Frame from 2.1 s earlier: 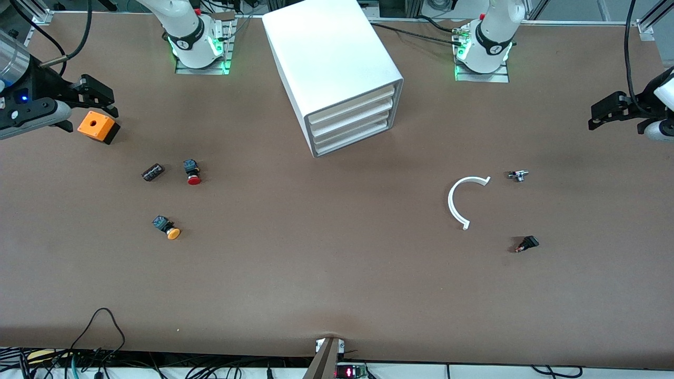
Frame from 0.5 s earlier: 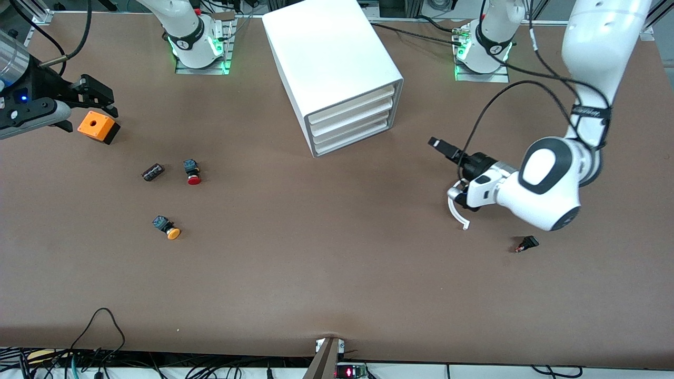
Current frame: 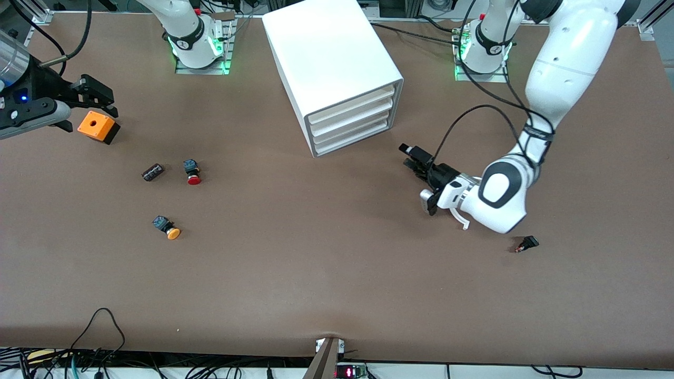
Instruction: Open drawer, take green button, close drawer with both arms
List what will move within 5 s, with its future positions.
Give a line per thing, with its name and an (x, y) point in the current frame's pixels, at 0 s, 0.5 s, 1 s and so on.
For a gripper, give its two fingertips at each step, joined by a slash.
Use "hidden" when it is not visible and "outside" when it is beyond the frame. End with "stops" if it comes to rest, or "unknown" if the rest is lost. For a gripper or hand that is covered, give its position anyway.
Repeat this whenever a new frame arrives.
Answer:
white bottom drawer: (341, 114) (341, 114) (341, 114) (341, 114) (341, 114) (345, 120) (352, 136) (359, 149) (364, 156) stops
green push button: hidden hidden hidden hidden hidden hidden (340, 140) (344, 145) (349, 152) stops
robot's left gripper: (400, 147)/(404, 160) (361, 133)/(363, 146) (349, 128)/(350, 137) (339, 128)/(339, 131) (339, 128)/(339, 130) (345, 142)/(345, 143) (352, 162)/(352, 164) (362, 177)/(362, 178) (370, 183)/(373, 188) (434, 180)/(452, 195) (510, 176)/(538, 195)
robot's right gripper: (73, 128)/(115, 115) (74, 128)/(115, 115) (74, 128)/(115, 115) (74, 128)/(115, 115) (74, 128)/(115, 115) (74, 128)/(115, 115) (78, 131)/(119, 118) (96, 143)/(135, 130) (145, 150)/(179, 132) (239, 154)/(267, 129) (316, 154)/(344, 134)

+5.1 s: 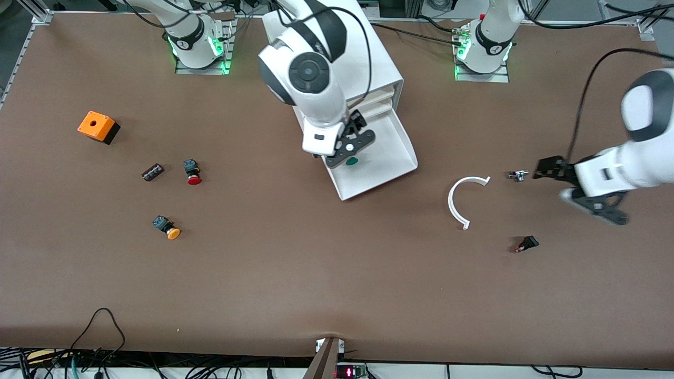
green push button: (349, 152) (349, 152) hidden hidden hidden hidden hidden hidden hidden hidden (213, 228)
robot's left gripper: (536, 176)/(567, 191) (566, 164)/(601, 163) (560, 164)/(599, 163) (559, 164)/(598, 164) (559, 164)/(597, 164) (559, 164)/(597, 164) (558, 164)/(597, 164) (516, 175)/(552, 172) (428, 197)/(459, 189) (395, 206)/(421, 196) (374, 190)/(398, 179)
robot's right gripper: (327, 154)/(355, 136) (344, 155)/(370, 141) (338, 156)/(363, 144) (334, 156)/(358, 144) (338, 155)/(352, 149) (342, 156)/(351, 152) (342, 158)/(352, 154) (295, 180)/(305, 173) (212, 209)/(221, 201) (207, 220)/(216, 214) (204, 229)/(212, 223)

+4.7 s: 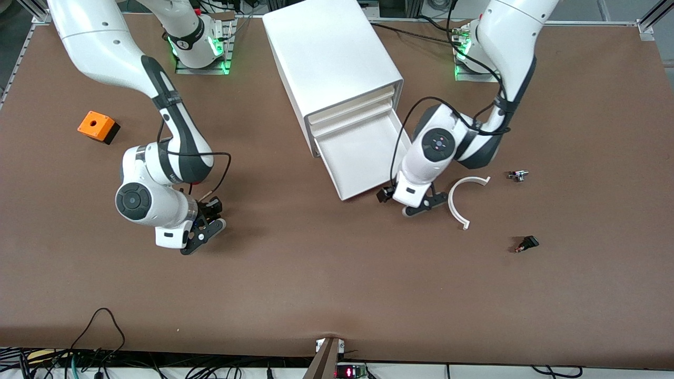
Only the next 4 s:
white bottom drawer: (364, 156) (358, 148) (350, 131) (343, 117) stops
robot's left gripper: (384, 199)/(409, 188) (369, 186)/(393, 174) (353, 167)/(377, 157) (336, 147)/(361, 138) (337, 147)/(361, 138) (386, 183)/(414, 177) (452, 184)/(485, 181) (537, 170)/(577, 171) (576, 158)/(618, 160)
robot's right gripper: (208, 223)/(217, 216) (202, 232)/(214, 222) (165, 232)/(192, 213) (112, 183)/(147, 163) (70, 142)/(111, 122) (58, 136)/(101, 118) (59, 134)/(103, 123) (66, 140)/(108, 129) (64, 140)/(107, 129)

